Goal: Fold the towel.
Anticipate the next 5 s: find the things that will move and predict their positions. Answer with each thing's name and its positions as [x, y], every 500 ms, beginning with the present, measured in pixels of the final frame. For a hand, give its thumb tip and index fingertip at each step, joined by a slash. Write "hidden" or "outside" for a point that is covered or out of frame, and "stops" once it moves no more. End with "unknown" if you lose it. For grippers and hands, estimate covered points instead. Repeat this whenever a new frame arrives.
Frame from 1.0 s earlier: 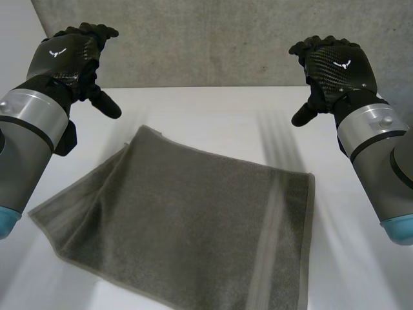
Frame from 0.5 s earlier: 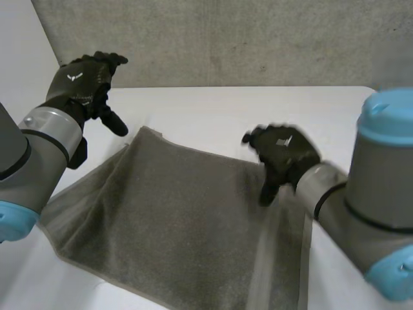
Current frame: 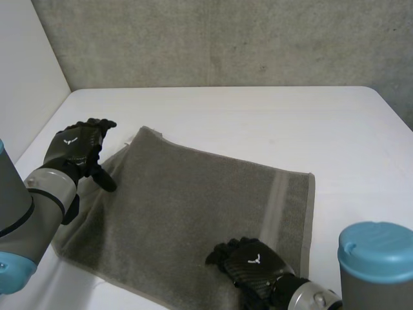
gray towel: [188, 226] [188, 226] [193, 216] [198, 202] [202, 195] [203, 196] [208, 193] [215, 185] [212, 175] [209, 165] [204, 174]
left robot hand: [113, 189]/[115, 125] [113, 192]/[115, 128] [109, 205]/[113, 141] [104, 222]/[111, 157] [95, 241]/[109, 188] [106, 232]/[118, 199] [103, 218]/[113, 197] [83, 189]/[94, 173] [92, 190]/[102, 175] [102, 191]/[110, 177] [89, 204]/[98, 190]
right robot hand: [246, 309]/[207, 262] [232, 304]/[203, 269] [257, 265]/[237, 235] [293, 218]/[280, 190] [313, 192]/[304, 166] [312, 196]/[303, 171] [322, 196]/[312, 172] [345, 193]/[329, 169] [335, 193]/[318, 170] [325, 193]/[307, 171] [337, 199]/[316, 174]

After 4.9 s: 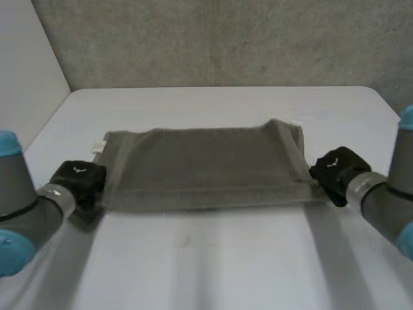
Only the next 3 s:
gray towel: [205, 170] [203, 188] [199, 177] stops
left robot hand: [92, 205]/[100, 192] [77, 200]/[88, 183] [101, 169]/[108, 156] [92, 158]/[104, 122] [91, 175]/[104, 142] [94, 186]/[108, 157] [95, 170]/[111, 129]
right robot hand: [337, 203]/[315, 178] [339, 183]/[319, 160] [297, 163]/[285, 143] [309, 148]/[296, 113] [306, 156]/[296, 127] [301, 176]/[291, 151] [307, 185]/[292, 148]

